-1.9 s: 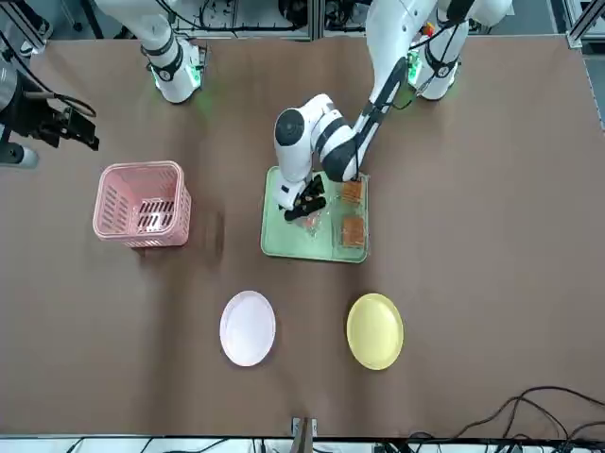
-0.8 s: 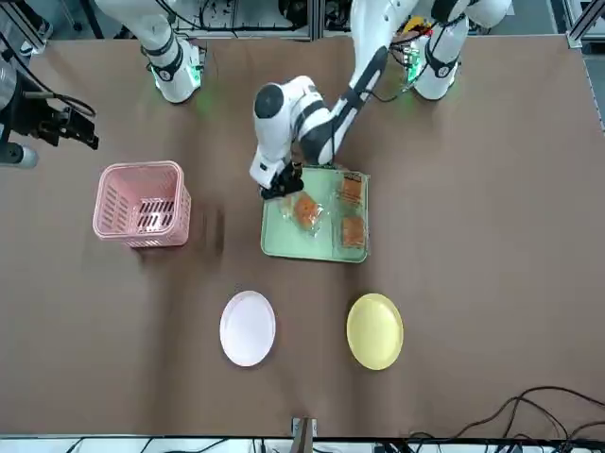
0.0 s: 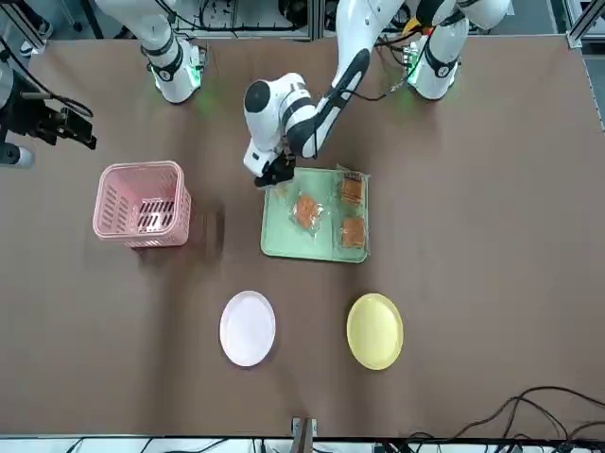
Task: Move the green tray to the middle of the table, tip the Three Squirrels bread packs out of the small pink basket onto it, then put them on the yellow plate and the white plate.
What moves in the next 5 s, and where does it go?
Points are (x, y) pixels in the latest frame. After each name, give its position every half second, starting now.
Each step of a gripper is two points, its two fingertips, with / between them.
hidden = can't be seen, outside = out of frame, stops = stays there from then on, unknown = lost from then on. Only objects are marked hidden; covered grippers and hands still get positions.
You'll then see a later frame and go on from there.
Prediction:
light orange bread pack: (306, 210) (306, 210) (306, 210) (306, 210) (306, 210) (306, 210) (306, 211) (306, 212) (306, 212) (306, 213) (308, 226)
right gripper: (272, 183)/(282, 181) (276, 193)/(285, 191) (272, 193)/(280, 191) (272, 193)/(281, 191) (269, 193)/(284, 188) (274, 195)/(294, 188) (287, 204)/(308, 199) (293, 206)/(310, 203) (297, 206)/(309, 205) (299, 207)/(309, 206) (302, 220)/(312, 219)

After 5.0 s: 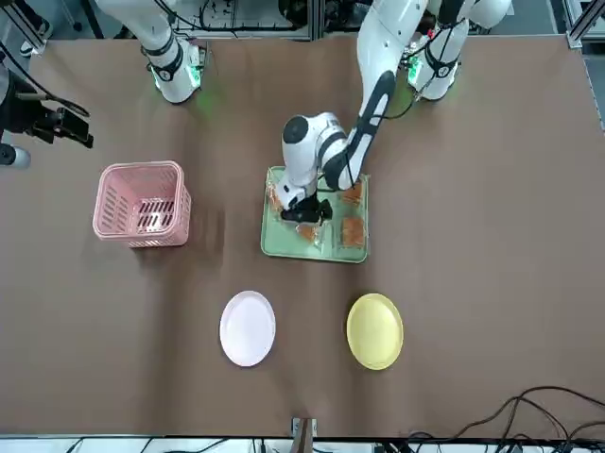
light orange bread pack: (308, 226) (301, 243) (294, 242) (290, 241) (285, 241) (283, 241) (281, 240) (278, 239) stops
right gripper: (302, 220)/(312, 219) (295, 237)/(305, 236) (288, 237)/(299, 236) (284, 236)/(294, 236) (280, 236)/(290, 235) (278, 236)/(289, 235) (276, 235)/(286, 234) (273, 235)/(283, 233) (268, 237)/(284, 234) (273, 243)/(300, 238) (331, 250)/(356, 246)

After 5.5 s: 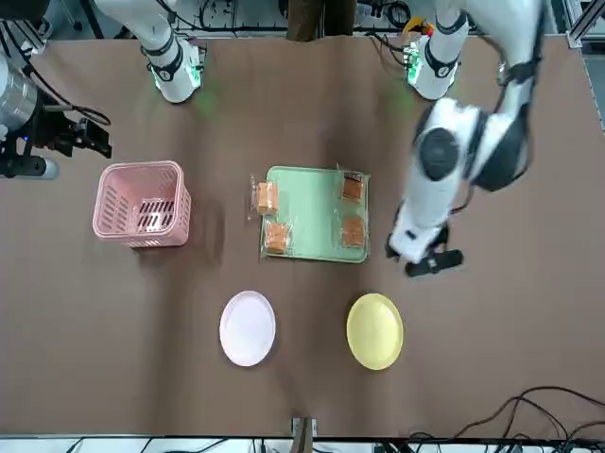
brown bread pack: (353, 231) (353, 231) (353, 231) (353, 231) (353, 231) (353, 231) (353, 231) (353, 231) hidden hidden (365, 281)
left gripper: (110, 159)/(112, 148) (127, 174)/(129, 159) (145, 189)/(146, 170) (196, 220)/(198, 201) (224, 239)/(226, 222) (241, 251)/(243, 234) (254, 256)/(256, 239) (263, 255)/(265, 238) (281, 246)/(282, 229) (286, 242)/(288, 224) (289, 238)/(290, 224)
right gripper: (389, 257)/(412, 255) (433, 239)/(446, 228) (477, 222)/(479, 202) (478, 218)/(478, 196) (424, 221)/(424, 201) (370, 223)/(371, 205) (345, 230)/(348, 212) (341, 238)/(348, 222) (340, 240)/(349, 225) (342, 240)/(349, 229) (352, 265)/(358, 255)

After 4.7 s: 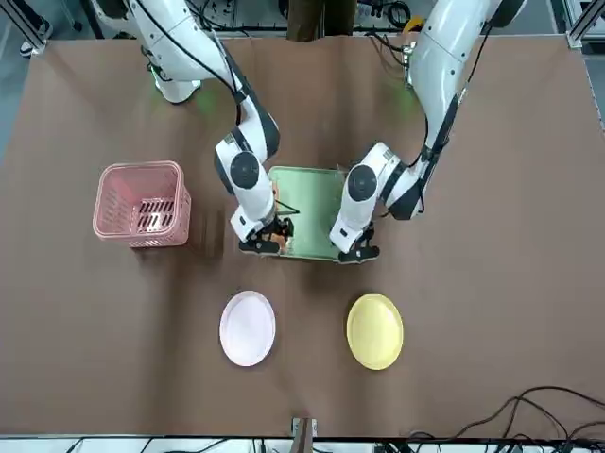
light orange bread pack: (276, 237) (278, 237) (280, 237) (273, 249) (267, 263) (258, 288) (250, 312) (243, 331) stops
brown bread pack: hidden (365, 281) (373, 317) stops
left gripper: (287, 241)/(289, 223) (290, 237)/(291, 225) (292, 238)/(293, 226) (285, 249)/(286, 236) (277, 263)/(278, 249) (269, 288)/(271, 274) (262, 313)/(263, 298) (255, 326)/(257, 312) (257, 296)/(258, 280) (272, 241)/(273, 224) (262, 210)/(279, 204)
right gripper: (343, 240)/(349, 230) (358, 281)/(364, 272) (368, 320)/(373, 310) (364, 325)/(370, 313) (358, 320)/(366, 306) (349, 272)/(365, 263) (340, 223)/(363, 221) (333, 185)/(361, 187) (335, 187)/(362, 188) (337, 188)/(361, 189) (341, 189)/(359, 191)

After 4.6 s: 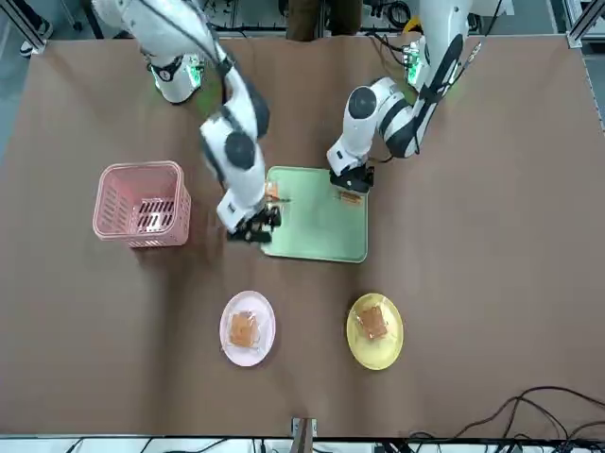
light orange bread pack: (267, 197) (267, 197) (267, 198) (267, 199) (267, 199) (271, 202) (265, 231) (255, 278) (245, 324) (241, 336) (241, 337)
brown bread pack with dark label: (351, 191) (351, 191) (351, 192) (352, 193) (358, 210) (383, 249) (386, 291) (381, 307) (375, 322) (373, 327) (372, 328)
left gripper: (277, 226)/(278, 210) (259, 206)/(279, 202) (256, 202)/(279, 201) (256, 202)/(278, 201) (260, 200)/(275, 200) (264, 201)/(279, 201) (257, 227)/(272, 227) (248, 273)/(263, 272) (239, 319)/(254, 317) (235, 332)/(251, 328) (235, 333)/(250, 330)
right gripper: (337, 188)/(361, 189) (341, 189)/(359, 191) (343, 190)/(358, 192) (344, 191)/(357, 193) (351, 205)/(364, 208) (372, 241)/(385, 244) (376, 284)/(383, 276) (371, 300)/(377, 291) (365, 316)/(372, 307) (363, 322)/(369, 313) (361, 323)/(368, 313)

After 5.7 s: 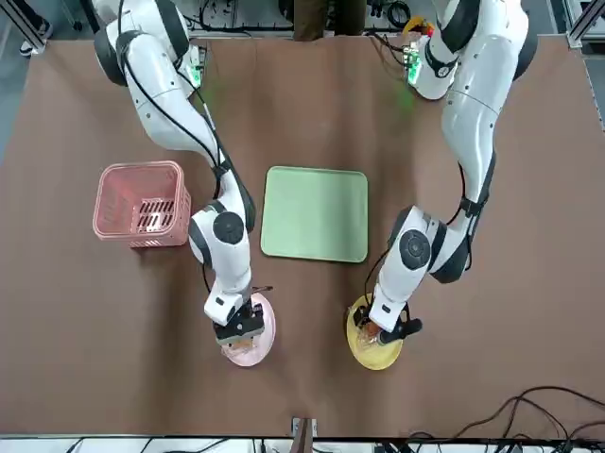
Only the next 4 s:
light orange bread pack: (239, 338) (240, 335) (240, 332) (241, 330) (241, 327) stops
left gripper: (233, 334)/(249, 330) (232, 332)/(251, 327) (231, 331)/(254, 324) (229, 329)/(256, 321) (225, 321)/(254, 314) (203, 285)/(225, 274) (158, 230)/(162, 211) (110, 182)/(114, 169) (81, 154)/(85, 143)
right gripper: (356, 324)/(364, 310) (363, 316)/(371, 301) (371, 308)/(377, 292) (393, 290)/(398, 273) (470, 237)/(469, 217) (505, 213)/(505, 193) (513, 206)/(513, 187) (514, 200)/(514, 182) (514, 197)/(514, 179)

